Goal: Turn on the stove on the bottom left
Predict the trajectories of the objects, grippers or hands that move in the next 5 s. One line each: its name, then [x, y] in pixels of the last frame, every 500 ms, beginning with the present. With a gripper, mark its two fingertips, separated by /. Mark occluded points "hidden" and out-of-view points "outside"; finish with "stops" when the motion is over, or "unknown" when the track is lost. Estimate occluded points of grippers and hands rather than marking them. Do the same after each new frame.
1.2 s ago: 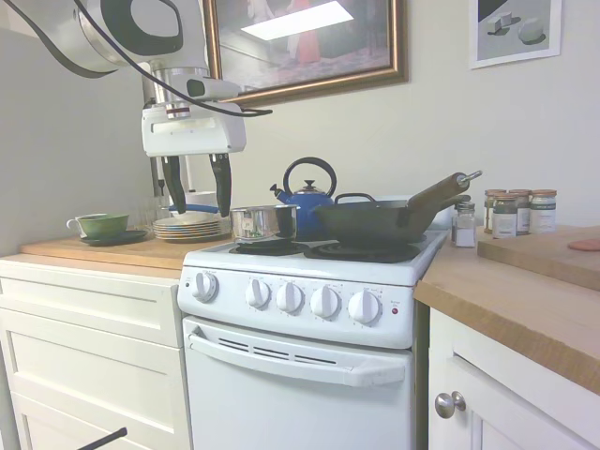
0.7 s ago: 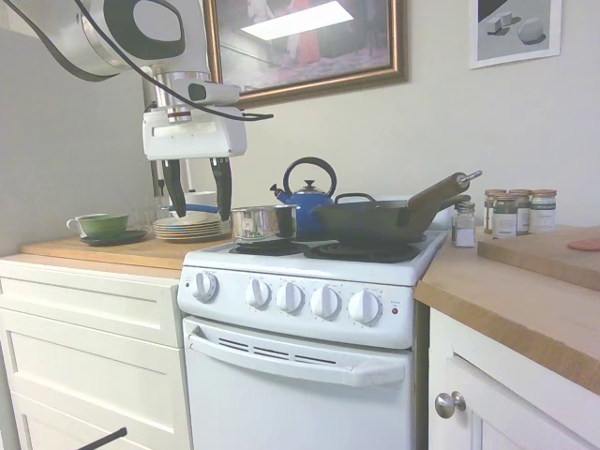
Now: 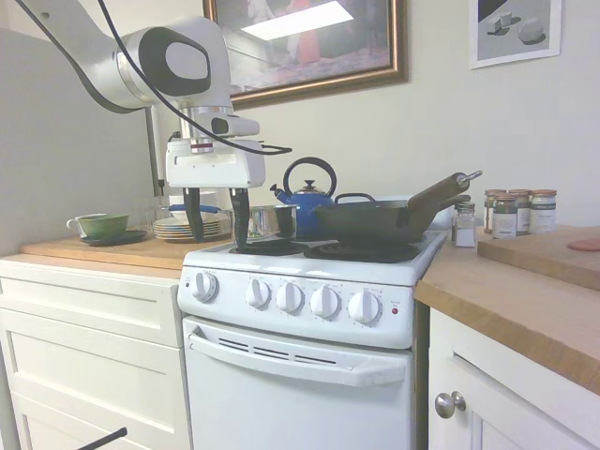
gripper: [238, 241]/[204, 237] [260, 261]/[227, 256] [270, 266]/[238, 261] [271, 267]/[239, 262] [265, 271]/[246, 268] [260, 272]/[253, 270] [261, 274]/[261, 274] [266, 277]/[266, 277] [267, 278]/[267, 278] [268, 272]/[268, 272] [257, 277]/[257, 277]

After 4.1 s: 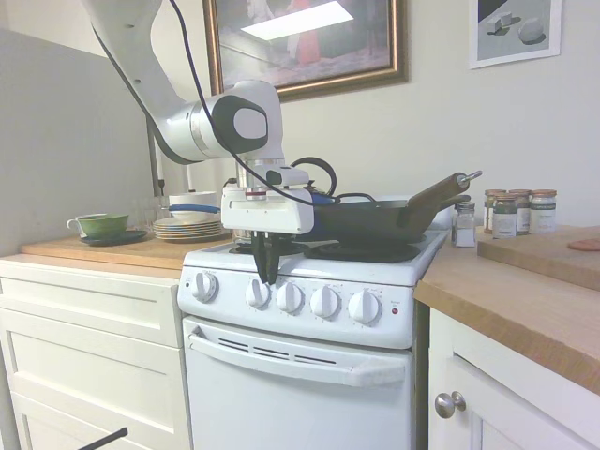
gripper: [268, 278]/[268, 278] [265, 273]/[265, 273] [256, 278]/[256, 278] [248, 281]/[248, 281] [242, 291]/[242, 291] [245, 293]/[245, 293] [245, 300]/[245, 300] [231, 292]/[231, 292] [227, 275]/[227, 275] [228, 275]/[227, 275] [233, 275]/[221, 272]

